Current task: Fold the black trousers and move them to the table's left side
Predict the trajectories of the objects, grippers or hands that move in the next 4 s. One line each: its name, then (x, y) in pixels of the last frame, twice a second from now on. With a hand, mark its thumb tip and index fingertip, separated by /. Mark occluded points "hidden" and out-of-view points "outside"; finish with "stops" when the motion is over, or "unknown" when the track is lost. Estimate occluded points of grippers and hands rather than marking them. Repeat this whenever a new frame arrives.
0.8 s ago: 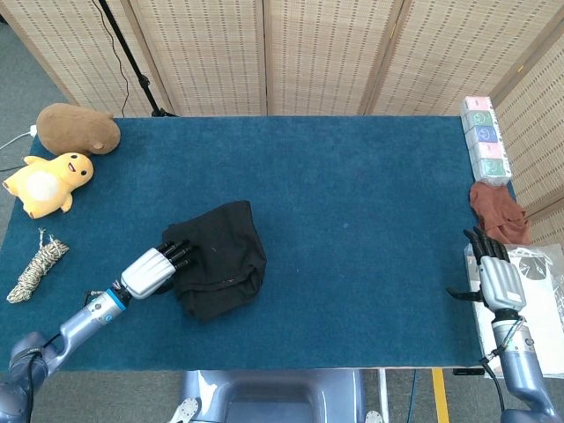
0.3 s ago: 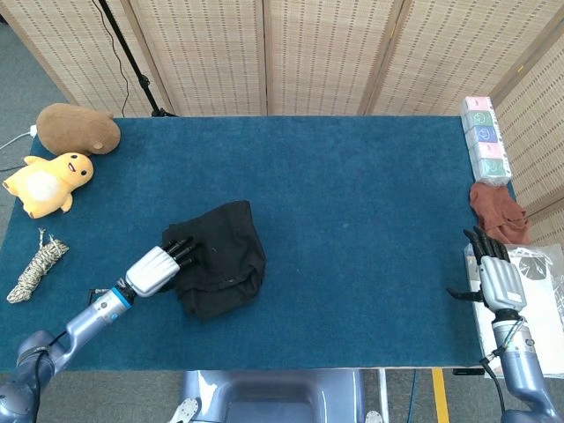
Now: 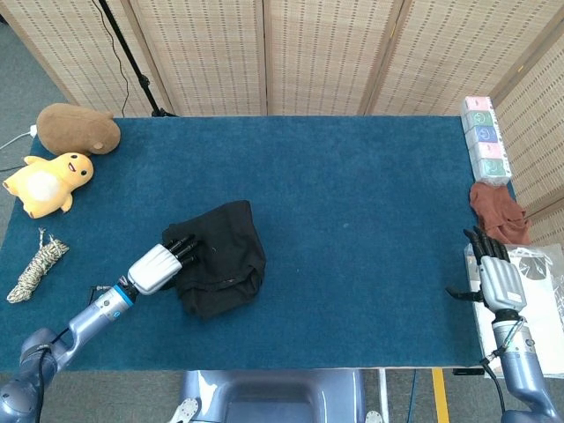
black trousers: (219, 258) (218, 258) (219, 253) (177, 224) (123, 232) (96, 250) (94, 268) (93, 282) (93, 282)
left hand: (182, 278)/(196, 257) (190, 267)/(197, 258) (189, 254)/(196, 245) (147, 231)/(154, 217) (89, 245)/(97, 227) (63, 272)/(75, 243) (53, 300)/(65, 252) (46, 320)/(47, 256) (54, 321)/(41, 251)
right hand: (446, 288)/(464, 230) (446, 288)/(464, 230) (446, 289)/(464, 231) (443, 290)/(461, 231) (439, 292)/(454, 232) (436, 295)/(449, 235) (436, 295)/(449, 235) (444, 290)/(458, 230) (452, 283)/(471, 223)

